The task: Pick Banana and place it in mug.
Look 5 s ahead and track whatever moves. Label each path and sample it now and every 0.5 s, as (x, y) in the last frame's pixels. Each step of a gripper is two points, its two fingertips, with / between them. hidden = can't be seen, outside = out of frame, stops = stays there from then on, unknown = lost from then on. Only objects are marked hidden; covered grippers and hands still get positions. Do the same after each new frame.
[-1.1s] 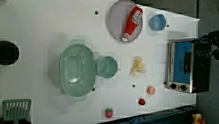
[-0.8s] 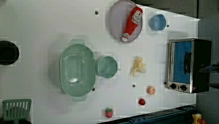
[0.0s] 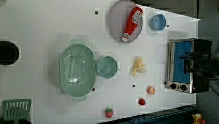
peeled yellow toy banana: (139, 66) (139, 66) (139, 66) (140, 67) (141, 67) (158, 68) (178, 70) (196, 72) (179, 80) (133, 84) (111, 87)
black robot gripper: (180, 57)/(187, 70) (147, 69)/(158, 72) (141, 65)/(148, 66) (139, 65)/(144, 65) (138, 64)/(142, 64) (154, 65)/(157, 65) (173, 65)/(177, 66) (192, 67)/(195, 68) (174, 74)/(177, 75) (129, 77)/(132, 78) (109, 78)/(112, 79)

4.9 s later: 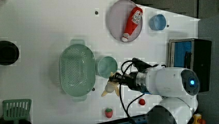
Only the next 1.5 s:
peeled yellow toy banana: (112, 86) (109, 90) (107, 94) (106, 97)
black robot gripper: (109, 79)/(112, 80) (110, 75)/(115, 76) (111, 70)/(119, 72) (111, 68)/(121, 70)

